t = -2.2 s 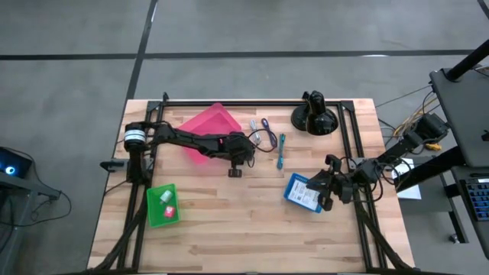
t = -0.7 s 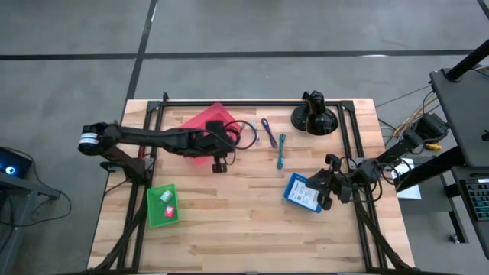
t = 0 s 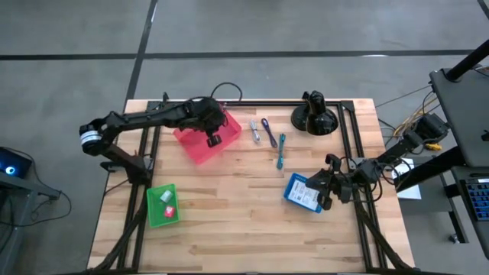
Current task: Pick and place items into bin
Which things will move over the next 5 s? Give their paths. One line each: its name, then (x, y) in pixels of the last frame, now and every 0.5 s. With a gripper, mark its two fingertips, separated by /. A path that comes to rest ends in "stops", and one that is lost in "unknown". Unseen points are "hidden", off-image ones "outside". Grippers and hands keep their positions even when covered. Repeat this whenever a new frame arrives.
black coiled cable: (215, 121) (209, 126) (202, 132) stops
robot's left gripper: (218, 125)/(218, 126) (210, 132)/(211, 133) (203, 140)/(204, 140) (204, 139)/(204, 139) (202, 137)/(203, 138) (202, 136)/(204, 138) (213, 121)/(216, 126) (248, 113)/(249, 119) (251, 126)/(252, 132) (258, 129)/(259, 134) (258, 136)/(258, 142)

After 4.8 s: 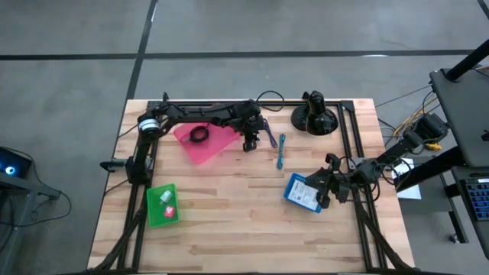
robot's left gripper: (258, 134)/(258, 139) (258, 138)/(258, 143) (257, 132)/(257, 138) (250, 130)/(247, 135) (253, 128)/(251, 134) (234, 130)/(233, 136) (218, 129)/(219, 136) (218, 127)/(220, 133) (221, 127)/(224, 133) (213, 129)/(216, 135) (216, 129)/(219, 136)
robot's right gripper: (303, 183)/(304, 181) (303, 183)/(304, 181) (303, 183)/(304, 181) (303, 183)/(303, 181) (303, 183)/(303, 181) (303, 183)/(303, 181) (291, 174)/(293, 167) (284, 166)/(283, 157) (278, 156)/(277, 149) (280, 158)/(277, 152) (281, 161)/(277, 156)

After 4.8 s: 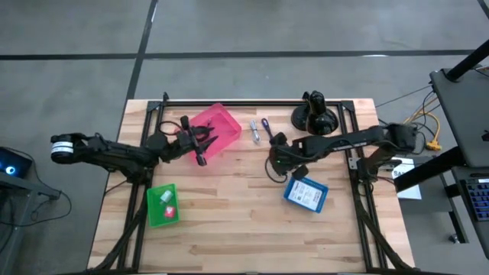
teal bundled cable: hidden (281, 151) (281, 151) hidden hidden hidden hidden hidden (239, 128) (240, 128) (239, 134)
robot's left gripper: (215, 129)/(218, 135) (216, 129)/(219, 136) (216, 130)/(219, 136) (216, 130)/(219, 136) (216, 130)/(219, 136) (216, 130)/(219, 136) (216, 130)/(219, 136) (216, 130)/(219, 137) (217, 130)/(219, 137) (217, 132)/(220, 139) (221, 138)/(223, 145)
robot's right gripper: (283, 159)/(279, 154) (281, 165)/(277, 160) (282, 166)/(278, 161) (281, 168)/(277, 164) (281, 166)/(278, 163) (279, 165)/(279, 164) (265, 156)/(265, 156) (243, 137)/(243, 137) (238, 128)/(238, 127) (239, 125)/(239, 125) (239, 132)/(239, 132)

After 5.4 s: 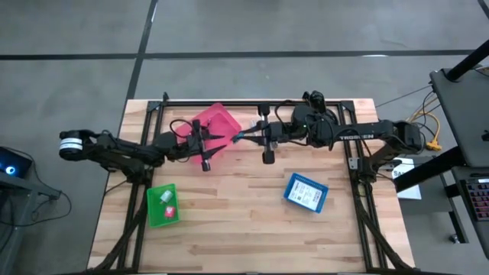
teal bundled cable: (237, 137) (236, 137) (234, 137) (233, 137) (233, 137) (233, 137) (233, 137) (232, 136) (231, 133) (235, 122) (233, 114)
robot's left gripper: (225, 137)/(226, 144) (229, 136)/(230, 143) (234, 136)/(235, 143) (242, 134)/(243, 141) (242, 135)/(243, 141) (242, 138)/(242, 139) (242, 138)/(242, 139) (242, 138)/(242, 138) (241, 136)/(241, 137) (239, 126)/(239, 127) (227, 125)/(228, 125)
robot's right gripper: (239, 135)/(239, 134) (233, 133)/(233, 133) (233, 133)/(233, 133) (233, 134)/(233, 134) (233, 135)/(233, 135) (233, 135)/(233, 135) (239, 137)/(238, 131) (257, 145)/(256, 139) (264, 148)/(264, 144) stops

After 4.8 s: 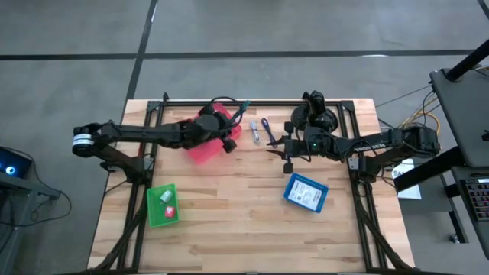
teal bundled cable: (238, 114) (224, 114) (216, 117) (212, 123) (209, 129) (208, 132) (207, 136) (208, 140) (210, 144) stops
robot's left gripper: (235, 122)/(235, 122) (216, 127)/(216, 127) (207, 132)/(208, 132) (205, 134)/(205, 135) (199, 137)/(199, 137) (198, 137)/(200, 137) (196, 135)/(197, 136) (198, 127)/(203, 133) (217, 111)/(223, 117) (226, 115)/(231, 123) (226, 114)/(230, 123)
robot's right gripper: (266, 149)/(266, 145) (265, 149)/(265, 145) (265, 149)/(266, 146) (265, 149)/(266, 146) (266, 149)/(266, 146) (266, 149)/(266, 146) (266, 149)/(266, 146) (266, 149)/(266, 146) (266, 149)/(266, 146) (266, 149)/(266, 147) (269, 133)/(271, 129)

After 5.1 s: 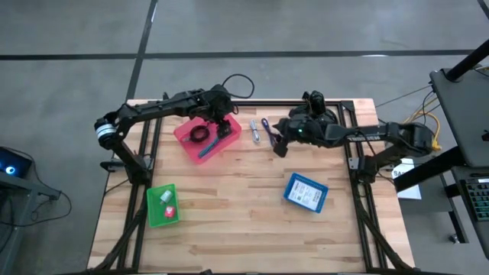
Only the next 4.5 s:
purple bundled cable: (269, 132) (269, 132) (269, 132) (269, 132) hidden hidden hidden (266, 133) (259, 137) (253, 148)
robot's left gripper: (225, 115)/(229, 124) (225, 115)/(229, 124) (222, 117)/(226, 126) (221, 118)/(224, 127) (221, 119)/(224, 127) (220, 119)/(223, 128) (220, 119)/(223, 128) (217, 120)/(220, 129) (211, 119)/(214, 128) (210, 117)/(213, 127)
robot's right gripper: (269, 133)/(272, 128) (262, 136)/(268, 127) (265, 142)/(270, 133) (268, 138)/(272, 131) (269, 140)/(273, 133) (271, 142)/(274, 136) (271, 138)/(271, 137) (271, 137)/(271, 137) (266, 136)/(266, 136) (256, 146)/(256, 146)

